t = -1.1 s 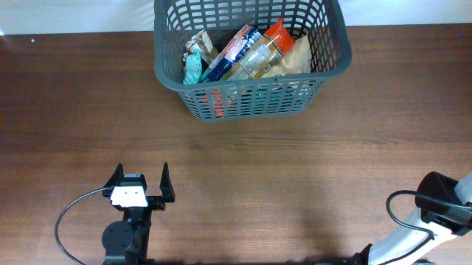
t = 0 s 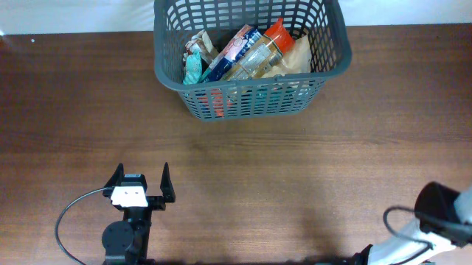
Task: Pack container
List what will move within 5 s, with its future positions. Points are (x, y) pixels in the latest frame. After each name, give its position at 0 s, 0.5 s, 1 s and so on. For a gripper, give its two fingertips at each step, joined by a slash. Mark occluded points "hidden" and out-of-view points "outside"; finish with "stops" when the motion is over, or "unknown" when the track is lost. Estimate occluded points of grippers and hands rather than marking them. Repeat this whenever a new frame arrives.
robot's right gripper: outside outside outside outside (438, 4)/outside (393, 80)/(439, 92) (372, 127)/(413, 137) (357, 143)/(395, 150) (356, 146)/(394, 152) (351, 150)/(391, 152) (340, 156)/(379, 155)

